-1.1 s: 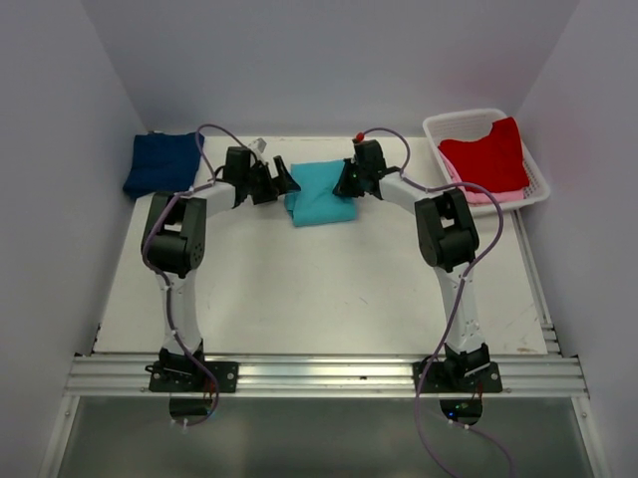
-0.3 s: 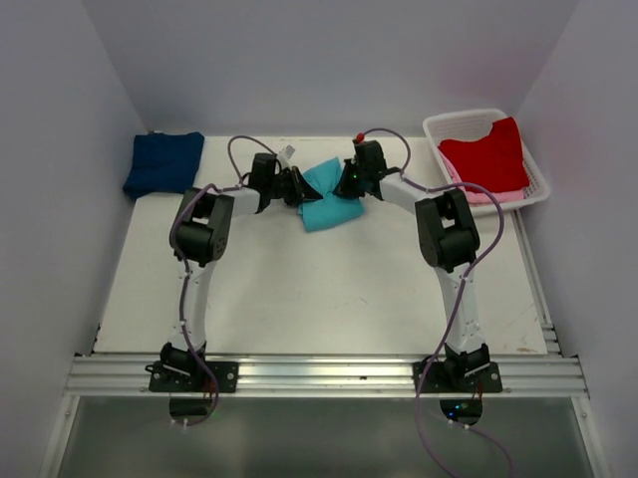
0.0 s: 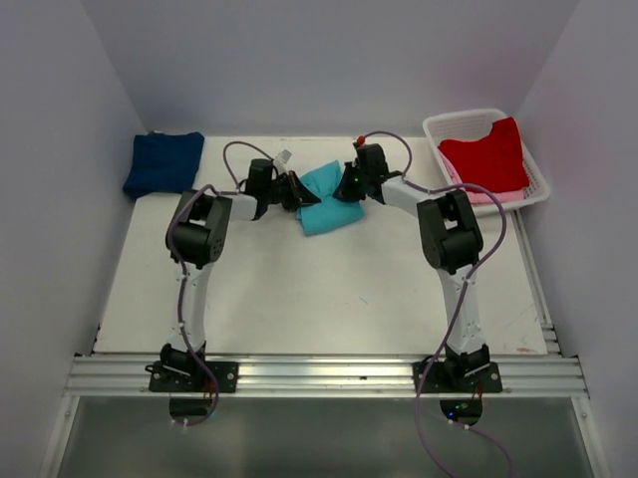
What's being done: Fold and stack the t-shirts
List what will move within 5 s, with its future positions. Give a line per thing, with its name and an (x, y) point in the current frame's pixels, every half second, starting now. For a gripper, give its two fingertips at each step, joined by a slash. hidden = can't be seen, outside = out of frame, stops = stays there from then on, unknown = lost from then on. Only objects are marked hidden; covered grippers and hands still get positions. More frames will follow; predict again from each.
teal t-shirt: (329, 198) (285, 163) (195, 148) (155, 138) (160, 153) (166, 169) stops
robot's left gripper: (319, 202)/(319, 202) (286, 164)/(287, 164) (190, 140)/(190, 140) (146, 131)/(146, 130) (163, 170)/(164, 169) (143, 165)/(143, 139) (126, 129)/(128, 110) (147, 137)/(147, 137) (168, 180)/(168, 180) (172, 123)/(184, 99) (275, 178)/(296, 183)
robot's right gripper: (335, 196)/(335, 196) (333, 187)/(356, 188) (348, 232)/(371, 233) (349, 243)/(373, 242) (350, 254)/(373, 253) (351, 260)/(374, 258) (351, 264)/(373, 262) (378, 253)/(378, 253) (386, 260)/(386, 260) (381, 247)/(410, 242) (403, 216)/(438, 219)

